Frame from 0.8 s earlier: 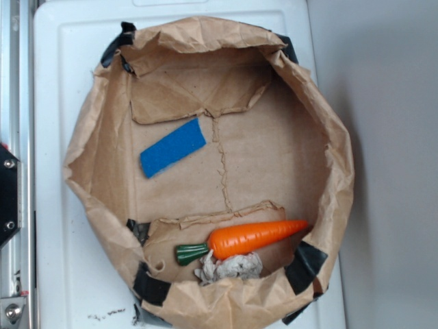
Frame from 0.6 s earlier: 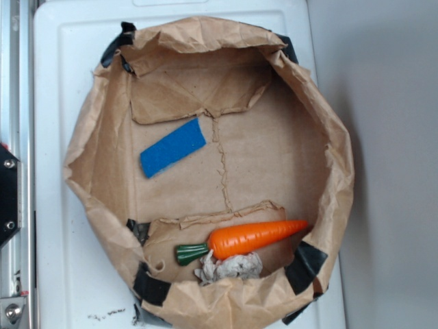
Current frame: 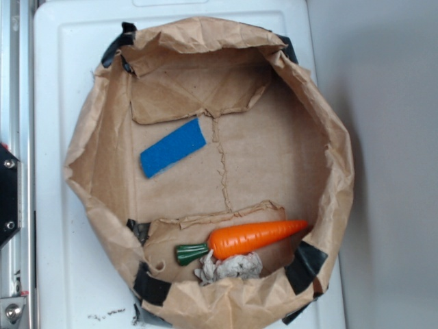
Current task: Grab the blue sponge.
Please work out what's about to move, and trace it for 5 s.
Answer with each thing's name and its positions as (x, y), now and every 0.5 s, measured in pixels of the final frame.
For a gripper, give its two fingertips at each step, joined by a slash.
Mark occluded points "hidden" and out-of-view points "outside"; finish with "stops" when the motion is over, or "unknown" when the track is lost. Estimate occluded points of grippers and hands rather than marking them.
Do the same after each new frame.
robot's right gripper: outside (20, 134)/(10, 239) (73, 140)/(71, 237) (245, 139)/(259, 214) (259, 135)/(273, 206) (248, 122)/(261, 187) (217, 113)/(223, 172) (206, 106)/(210, 163) (200, 101)/(209, 159) (200, 74)/(219, 135) (177, 95)/(204, 148)

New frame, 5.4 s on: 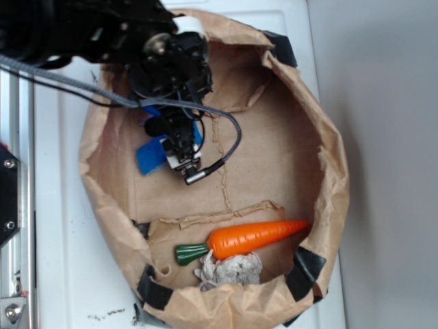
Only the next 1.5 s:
robot's right gripper: (161, 106)/(186, 157) (162, 112)/(185, 163) (160, 119)/(182, 170) (147, 125)/(162, 167)

